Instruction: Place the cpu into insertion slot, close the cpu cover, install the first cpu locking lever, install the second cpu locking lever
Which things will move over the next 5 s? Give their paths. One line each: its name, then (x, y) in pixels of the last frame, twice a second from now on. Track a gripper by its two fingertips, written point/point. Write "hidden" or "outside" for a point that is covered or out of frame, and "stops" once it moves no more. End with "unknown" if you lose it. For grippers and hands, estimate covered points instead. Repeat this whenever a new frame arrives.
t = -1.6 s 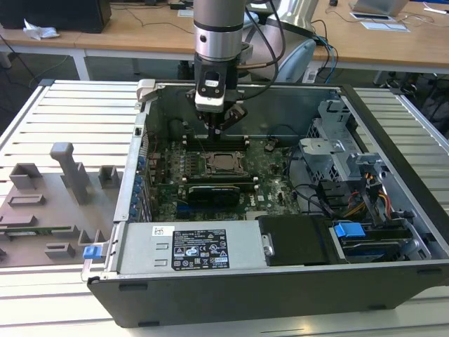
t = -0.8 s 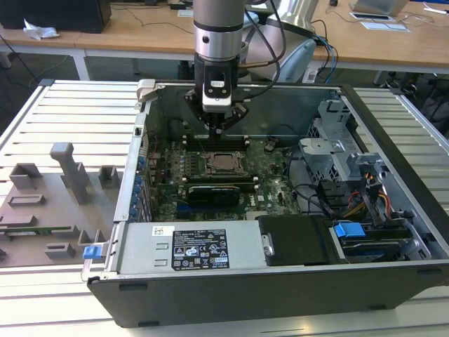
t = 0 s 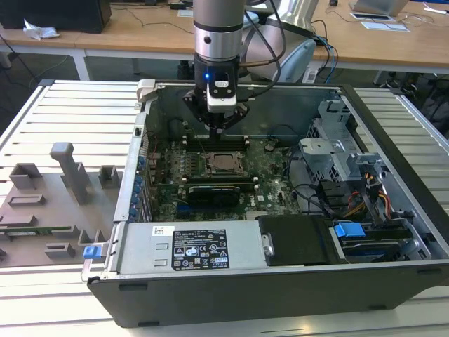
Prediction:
gripper: (215, 141)/(215, 141) (215, 141)/(215, 141) (215, 141)/(215, 141) (216, 141)/(215, 141) (216, 141)/(215, 141) (216, 141)/(216, 141) (216, 141)/(216, 141) (216, 141)/(216, 141) (216, 141)/(216, 141) (213, 141)/(213, 141) (201, 141)/(201, 141)

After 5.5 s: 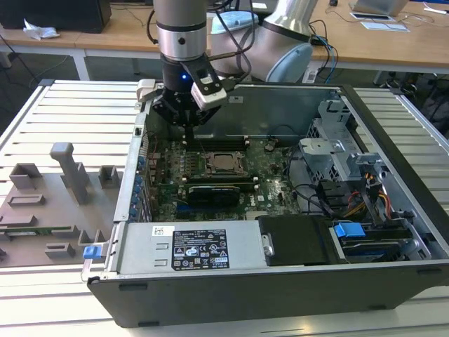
metal CPU locking lever: (201, 144) (201, 144) (202, 144) (204, 143) (208, 144) (218, 146) stops
gripper: (190, 140)/(190, 140) (188, 138)/(187, 138) (188, 135)/(187, 135) (197, 135)/(197, 135) (204, 135)/(204, 135) (208, 133)/(208, 133) (207, 134)/(207, 134) (207, 137)/(207, 137) (208, 141)/(207, 142) (209, 146)/(209, 146) (211, 148)/(211, 148)

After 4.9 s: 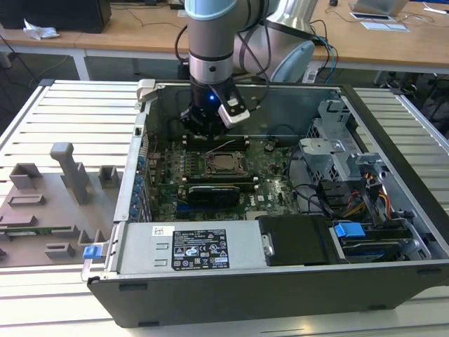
gripper: (211, 148)/(210, 148) (213, 148)/(213, 148) (218, 148)/(218, 148) (221, 149)/(221, 149) (225, 149)/(224, 149) (226, 150)/(225, 150) (226, 151)/(226, 151) (226, 152)/(226, 152) (226, 152)/(226, 152) (228, 152)/(228, 152) (231, 152)/(230, 152)

